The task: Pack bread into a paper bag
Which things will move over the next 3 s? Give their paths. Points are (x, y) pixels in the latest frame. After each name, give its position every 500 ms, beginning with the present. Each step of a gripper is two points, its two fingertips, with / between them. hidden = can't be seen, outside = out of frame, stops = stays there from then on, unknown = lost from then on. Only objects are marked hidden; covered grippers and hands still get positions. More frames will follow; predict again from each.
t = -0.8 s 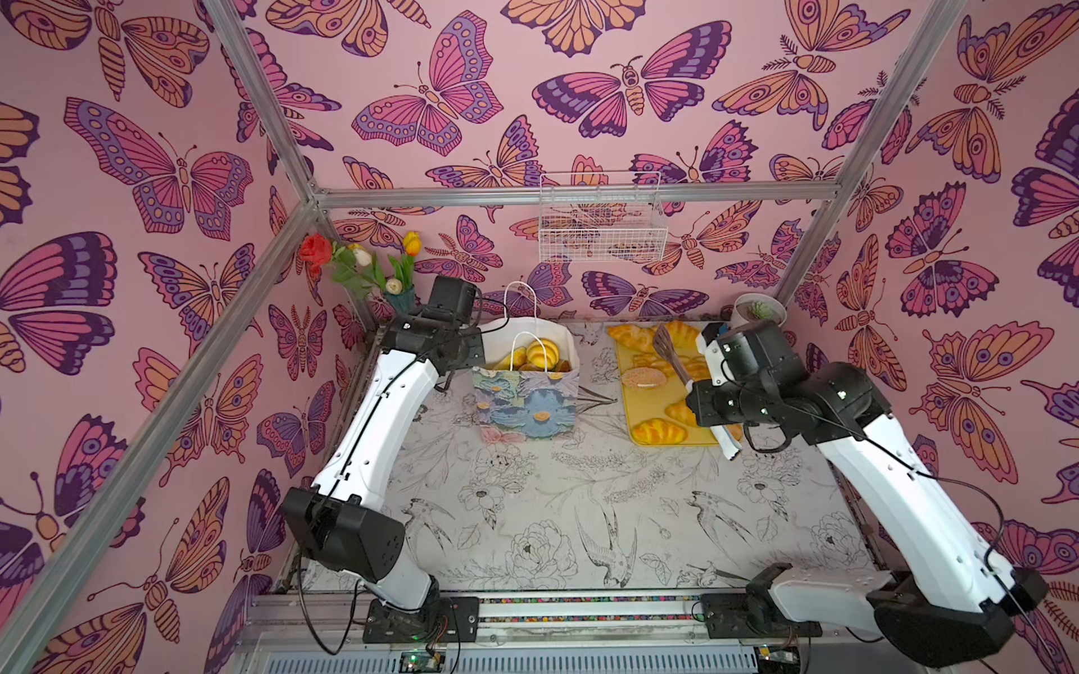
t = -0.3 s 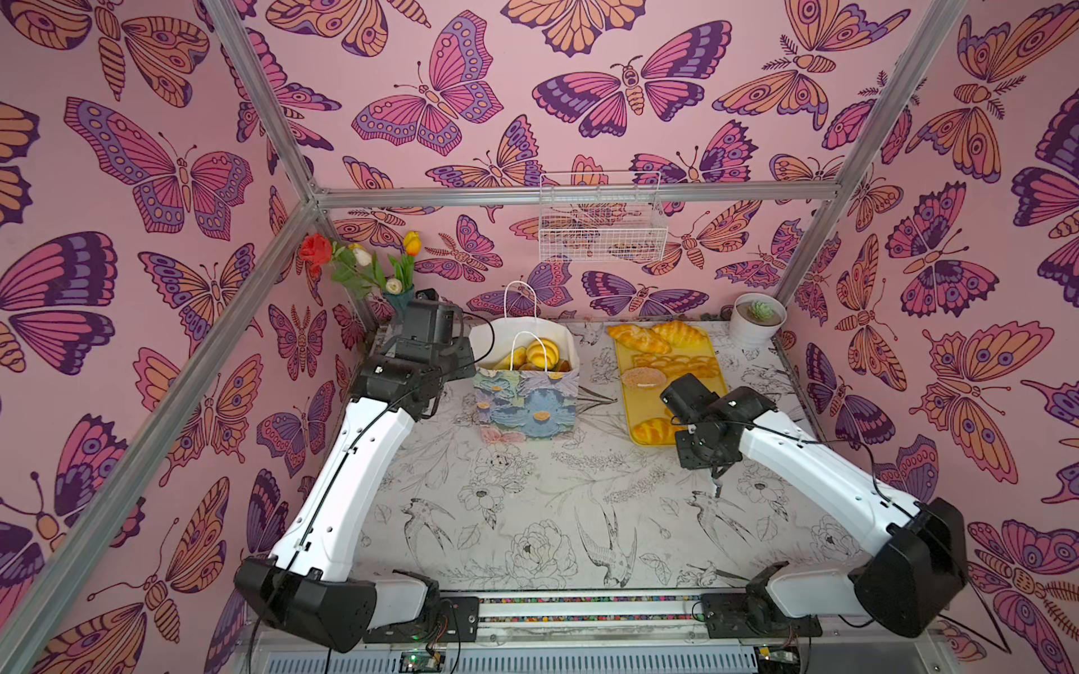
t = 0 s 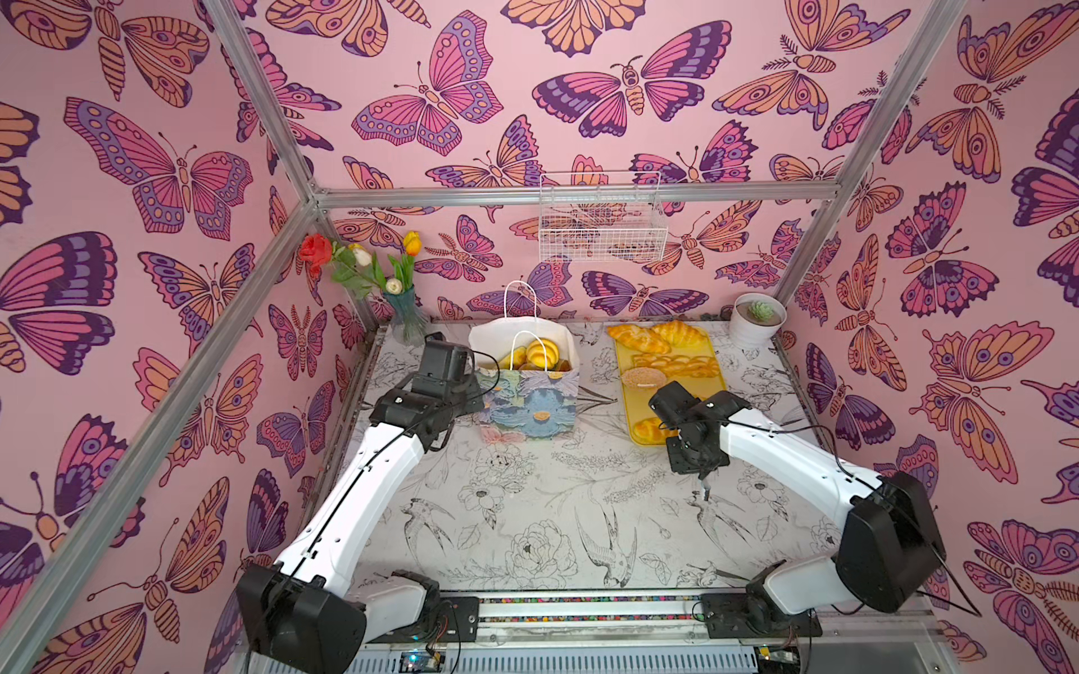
metal tongs with white handles: (696, 452) (691, 482) stops
left gripper: (450, 398)/(480, 394) (433, 409)/(469, 409) (427, 409)/(464, 411) (424, 417)/(466, 417) (420, 417)/(463, 417) (419, 423)/(463, 423) (406, 428)/(450, 423)
right gripper: (691, 470)/(708, 468) (683, 497)/(701, 495) (674, 500)/(706, 497) (683, 446)/(723, 445) (705, 433)/(747, 436) (720, 426)/(762, 430) (723, 423)/(765, 430)

